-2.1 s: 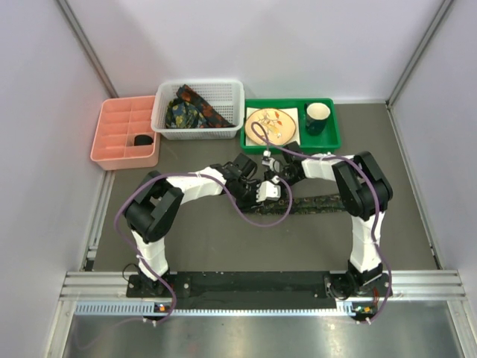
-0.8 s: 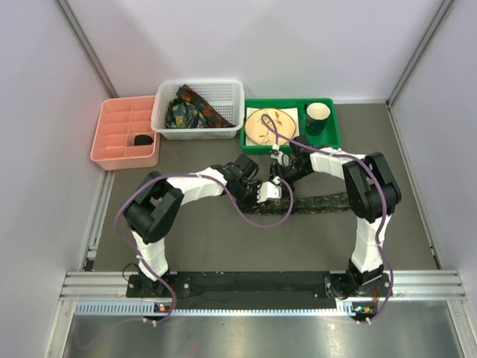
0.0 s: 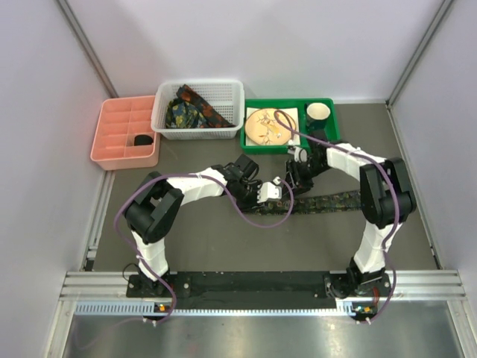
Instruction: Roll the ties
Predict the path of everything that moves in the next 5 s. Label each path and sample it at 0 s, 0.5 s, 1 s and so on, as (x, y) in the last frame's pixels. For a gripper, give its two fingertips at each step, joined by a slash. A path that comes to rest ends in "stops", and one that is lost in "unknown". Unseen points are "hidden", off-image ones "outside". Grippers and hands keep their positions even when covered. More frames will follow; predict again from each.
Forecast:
robot's left gripper: (255, 206)/(255, 213) (255, 206)/(255, 212) (255, 206)/(255, 212) (255, 206)/(254, 212) (254, 206)/(254, 212) (255, 206)/(254, 212) (255, 206)/(254, 212) (253, 200)/(254, 215) (239, 179)/(244, 203) (247, 195)/(247, 216) (249, 202)/(249, 212)
robot's right gripper: (282, 195)/(287, 196) (276, 196)/(278, 197) (303, 197)/(305, 198) (288, 193)/(292, 195) (272, 205)/(274, 207) (264, 200)/(267, 202) (257, 204)/(260, 206) stops

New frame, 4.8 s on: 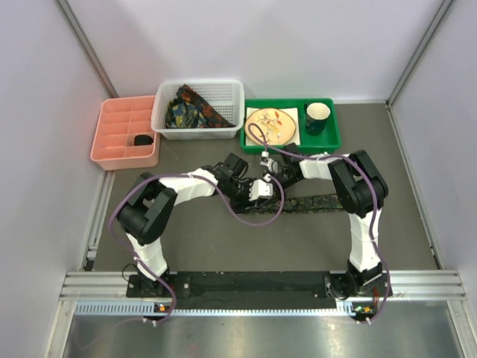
robot's left gripper: (250, 201)/(250, 212) (241, 198)/(242, 215) (247, 202)/(247, 210) (258, 202)/(258, 209) (258, 203)/(258, 212) (256, 204)/(256, 212) (257, 205)/(256, 212) (257, 205)/(257, 212) (251, 200)/(251, 217) (257, 194)/(258, 211) (262, 202)/(263, 212)
robot's right gripper: (257, 207)/(257, 207) (257, 207)/(257, 207) (258, 208)/(258, 208) (258, 208)/(258, 208) (258, 208)/(258, 208) (258, 206)/(259, 207) (262, 201)/(266, 204) (262, 205)/(262, 205) (266, 207)/(266, 207) stops

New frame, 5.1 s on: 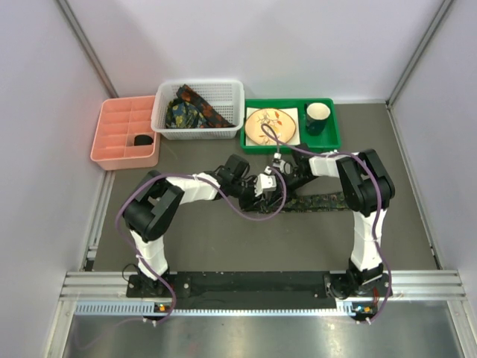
robot's left gripper: (262, 202)/(263, 211) (258, 205)/(258, 210) (257, 205)/(258, 210) (257, 205)/(257, 210) (257, 205)/(257, 210) (257, 205)/(257, 210) (248, 198)/(251, 216) (256, 193)/(259, 210) (269, 201)/(272, 212) (268, 202)/(269, 208) (268, 202)/(269, 209)
robot's right gripper: (268, 207)/(268, 207) (276, 199)/(278, 200) (274, 194)/(278, 197) (261, 202)/(266, 206) (260, 202)/(264, 206) (262, 204)/(262, 204) (264, 206)/(264, 206) (270, 205)/(270, 205) (274, 206)/(274, 206) (276, 201)/(281, 204) (273, 202)/(277, 205)

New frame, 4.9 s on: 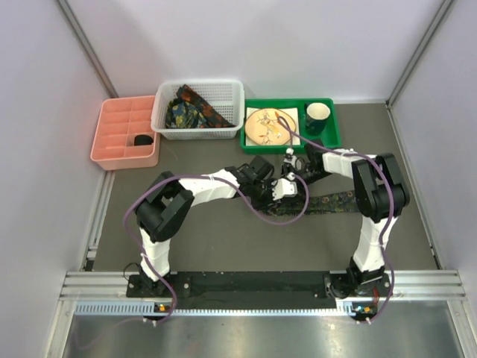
robot's left gripper: (268, 203)/(269, 209) (265, 199)/(267, 215) (273, 197)/(277, 215) (277, 203)/(278, 209) (272, 204)/(272, 211) (272, 200)/(274, 215) (273, 198)/(277, 219) (284, 205)/(285, 212) (274, 206)/(275, 214) (274, 203)/(275, 216) (274, 199)/(277, 218)
robot's right gripper: (272, 200)/(278, 204) (279, 206)/(279, 206) (285, 205)/(285, 205) (284, 204)/(286, 205) (280, 197)/(286, 202) (282, 207)/(282, 207) (289, 209)/(289, 209) (289, 209)/(289, 209) (284, 199)/(291, 204) (284, 209)/(284, 209) (291, 212)/(291, 212)

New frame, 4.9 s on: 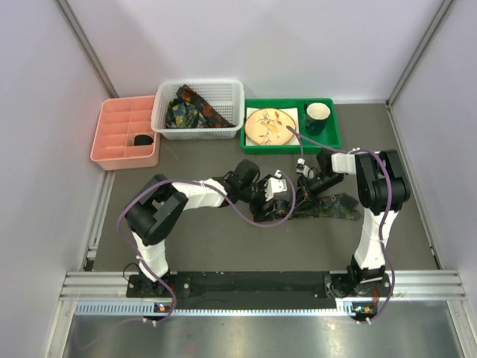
dark floral tie: (315, 207) (317, 207) (309, 207) (309, 207) (309, 207) (310, 207) (305, 207) (302, 207) stops
robot's left gripper: (272, 200)/(275, 219) (285, 206)/(286, 213) (273, 206)/(274, 214) (275, 204)/(276, 216) (273, 201)/(276, 222) (289, 205)/(290, 213) (274, 205)/(275, 213) (275, 201)/(276, 216) (275, 196)/(279, 217) (284, 202)/(285, 209) (277, 205)/(277, 212)
robot's right gripper: (291, 212)/(291, 212) (290, 211)/(290, 211) (285, 199)/(292, 205) (284, 210)/(284, 210) (292, 212)/(292, 212) (292, 211)/(292, 211) (286, 201)/(293, 206) (284, 207)/(284, 207) (289, 206)/(289, 206) (289, 206)/(289, 206) (315, 206)/(320, 207)

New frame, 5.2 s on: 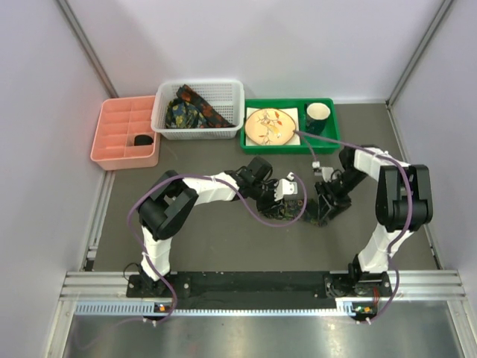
robot's left gripper: (277, 205)/(277, 212) (277, 205)/(278, 212) (277, 204)/(277, 212) (277, 204)/(278, 212) (277, 204)/(277, 212) (267, 197)/(269, 219) (281, 198)/(282, 217) (282, 206)/(282, 212) (278, 206)/(278, 213) (278, 202)/(279, 217) (276, 192)/(279, 213)
robot's right gripper: (320, 220)/(329, 219) (322, 222)/(322, 222) (321, 198)/(323, 197) (284, 200)/(291, 204) (279, 207)/(280, 207) (286, 212)/(286, 212) (291, 212)/(291, 212) (292, 206)/(298, 208) (288, 199)/(295, 203) (287, 206)/(287, 206) (292, 207)/(292, 207)

